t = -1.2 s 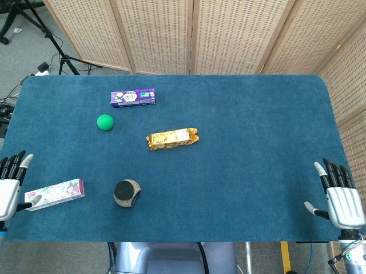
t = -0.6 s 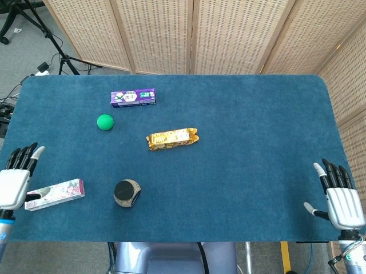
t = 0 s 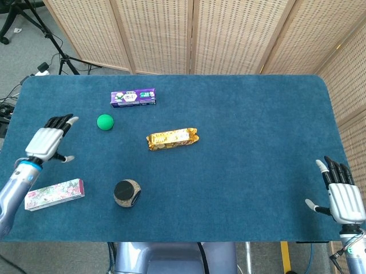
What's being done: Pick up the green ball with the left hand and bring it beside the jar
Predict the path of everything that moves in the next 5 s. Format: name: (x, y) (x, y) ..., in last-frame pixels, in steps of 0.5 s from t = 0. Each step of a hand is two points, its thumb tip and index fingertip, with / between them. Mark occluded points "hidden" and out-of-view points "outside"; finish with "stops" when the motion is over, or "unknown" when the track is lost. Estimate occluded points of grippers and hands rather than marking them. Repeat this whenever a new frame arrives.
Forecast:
green ball: (105, 122) (105, 122) (105, 122) (106, 122) (102, 118) (107, 117) (104, 158) (117, 177) (122, 187) (122, 190) (119, 189)
left hand: (73, 158)/(78, 118) (92, 138)/(95, 100) (105, 134)/(108, 99) (109, 131)/(112, 112) (106, 126)/(106, 112) (110, 127)/(112, 112) (103, 169)/(108, 156) (114, 188)/(121, 176) (119, 198)/(126, 186) (119, 201)/(128, 189) (117, 200)/(129, 188)
right hand: (307, 200)/(317, 160) (311, 197)/(324, 158) (317, 195)/(332, 157) (319, 194)/(333, 157) (316, 195)/(331, 157) (316, 195)/(330, 158) (314, 196)/(328, 158) (315, 196)/(330, 157) stops

